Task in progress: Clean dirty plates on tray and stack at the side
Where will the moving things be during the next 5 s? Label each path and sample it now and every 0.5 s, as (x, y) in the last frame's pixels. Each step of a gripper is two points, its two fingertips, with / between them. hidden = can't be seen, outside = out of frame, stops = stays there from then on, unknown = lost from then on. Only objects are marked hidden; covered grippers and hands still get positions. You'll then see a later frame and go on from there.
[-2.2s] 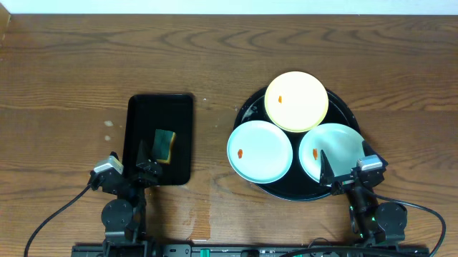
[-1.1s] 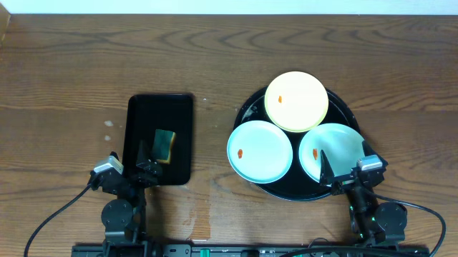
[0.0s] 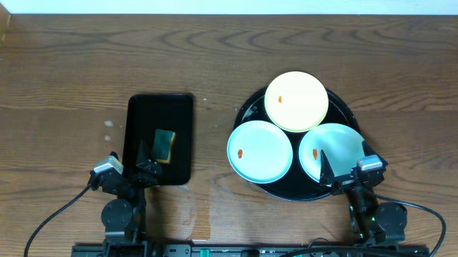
robot's left gripper: (113, 155)/(140, 143) (113, 155)/(140, 143) (113, 155)/(140, 143) (113, 155)/(140, 143) (113, 155)/(140, 143) (113, 155)/(140, 143) (113, 153)/(140, 141) (115, 144)/(144, 134) (114, 122)/(147, 111) (123, 134)/(155, 124) (131, 147)/(160, 138)
robot's right gripper: (322, 151)/(361, 143) (322, 151)/(361, 143) (322, 151)/(361, 143) (322, 151)/(361, 143) (322, 151)/(361, 143) (322, 151)/(361, 143) (320, 152)/(358, 142) (316, 150)/(352, 136) (314, 112)/(350, 107) (305, 106)/(336, 104) (306, 112)/(339, 116)

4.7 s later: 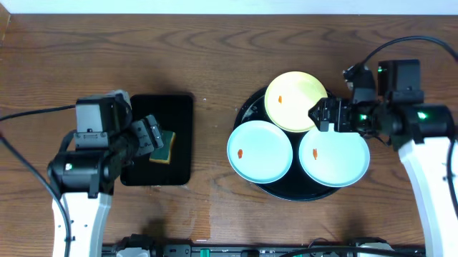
green and yellow sponge: (163, 146) (163, 146) (162, 147) (162, 147) (163, 144) (164, 141) (166, 141) (170, 143) (175, 144) stops
robot's left gripper: (124, 140)/(157, 129) (141, 153)/(158, 148) (155, 149)/(164, 148) (159, 149)/(161, 149) (153, 134)/(159, 134) (146, 132)/(157, 131) (154, 144)/(156, 144) (162, 151)/(172, 150) (167, 148)/(179, 147) (163, 138)/(176, 138) (167, 143)/(179, 142)

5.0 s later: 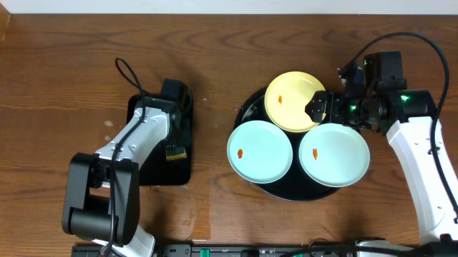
green and yellow sponge: (175, 144) (175, 145) (174, 141) (172, 142) (176, 125) (223, 108) (281, 92) (288, 94) (293, 97) (294, 105) (291, 108)
yellow plate: (296, 101) (296, 101) (296, 101) (296, 101) (296, 101) (296, 101) (296, 101) (296, 102) (296, 103) (297, 108) (298, 111)
light blue plate: (260, 151) (260, 151) (260, 151) (260, 151) (260, 151) (260, 151) (260, 151) (260, 152) (260, 152) (262, 158) (264, 162)
light blue plate: (334, 155) (334, 155) (334, 155) (334, 155) (334, 155) (334, 155) (334, 155) (334, 155) (334, 156) (335, 161) (334, 165)
robot's left gripper: (167, 143)/(179, 142) (173, 144)/(175, 144) (170, 143)/(172, 143) (166, 137)/(168, 137) (168, 126)/(170, 126) (231, 77)/(232, 77) (283, 84)/(284, 84) (287, 89)/(288, 89) (291, 93)/(292, 93) (294, 101)/(295, 101) (288, 103)/(289, 103)
robot's right gripper: (306, 108)/(339, 114) (306, 108)/(339, 114) (306, 108)/(339, 114) (307, 108)/(340, 113) (313, 103)/(345, 108) (319, 101)/(335, 104) (325, 100)/(333, 101) (325, 104)/(325, 104) (323, 107)/(323, 107) (325, 115)/(325, 115) (327, 116)/(327, 116)

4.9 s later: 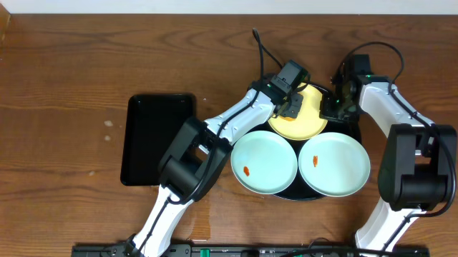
green and yellow sponge: (291, 107) (293, 113) (289, 105) (286, 97) (250, 89) (196, 89) (154, 121) (145, 133) (145, 133) (148, 131) (149, 131)
yellow plate: (298, 111) (298, 112) (299, 112) (299, 112) (306, 108) (316, 103) (314, 102) (315, 102) (312, 103) (312, 118) (376, 106)
robot's left gripper: (287, 102)/(289, 103) (292, 111)/(293, 112) (275, 103)/(276, 104) (272, 92)/(273, 92) (254, 79)/(255, 80) (173, 80)/(175, 80) (139, 118)/(140, 117) (137, 128)/(139, 128) (137, 128)/(139, 127) (140, 126)/(142, 126) (141, 126)/(143, 125)
robot's right gripper: (327, 115)/(327, 115) (328, 116)/(328, 116) (328, 117)/(328, 117) (327, 117)/(327, 117) (336, 113)/(336, 113) (346, 97)/(346, 97) (332, 89)/(332, 89) (332, 90)/(332, 90) (329, 91)/(329, 91) (340, 102)/(340, 102) (412, 119)/(412, 119)

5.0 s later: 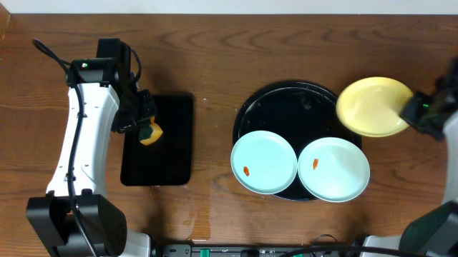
green and yellow sponge: (149, 131) (149, 130) (149, 130) (149, 131) (149, 131) (149, 131) (149, 131) (149, 131) (152, 134) (160, 141) (166, 145)
yellow plate: (376, 106) (409, 127) (407, 129) stops
light blue plate: (264, 162) (264, 162) (264, 162) (264, 162) (264, 162) (262, 161) (267, 150) (276, 134) stops
robot's left gripper: (141, 126)/(143, 125) (142, 125)/(143, 124) (142, 125)/(143, 124) (142, 126)/(143, 125) (142, 126)/(143, 125) (142, 126)/(143, 125) (142, 126)/(143, 125) (142, 126)/(143, 125) (143, 127)/(147, 126) (156, 141)/(157, 140) (157, 143)/(168, 140)
robot's right gripper: (412, 119)/(412, 119) (439, 146)/(439, 146) (425, 134)/(433, 146) (320, 119)/(332, 119) (282, 142)/(290, 138) (284, 151)/(289, 149) (290, 136)/(290, 136) (308, 113)/(308, 113) (306, 120)/(311, 119) (310, 103)/(319, 102) (310, 106)/(319, 105)

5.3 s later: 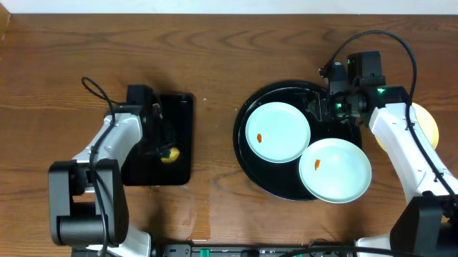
green and yellow sponge: (168, 149) (172, 147) (171, 148) (169, 147) (169, 148) (170, 150) (170, 122) (229, 103) (264, 119) (271, 133) (268, 135)
robot's left gripper: (166, 148)/(168, 148) (155, 146)/(167, 144) (166, 147)/(168, 147) (157, 140)/(171, 138) (162, 151)/(172, 149) (167, 153)/(168, 152) (167, 121)/(169, 120) (228, 104)/(230, 104) (265, 118)/(267, 118) (272, 134)/(273, 134) (259, 133)/(261, 133)
robot's right gripper: (310, 106)/(319, 105) (309, 107)/(319, 105) (309, 107)/(319, 106) (309, 107)/(319, 106) (309, 107)/(319, 106) (310, 107)/(321, 106) (306, 114)/(314, 112) (303, 127)/(311, 126) stops

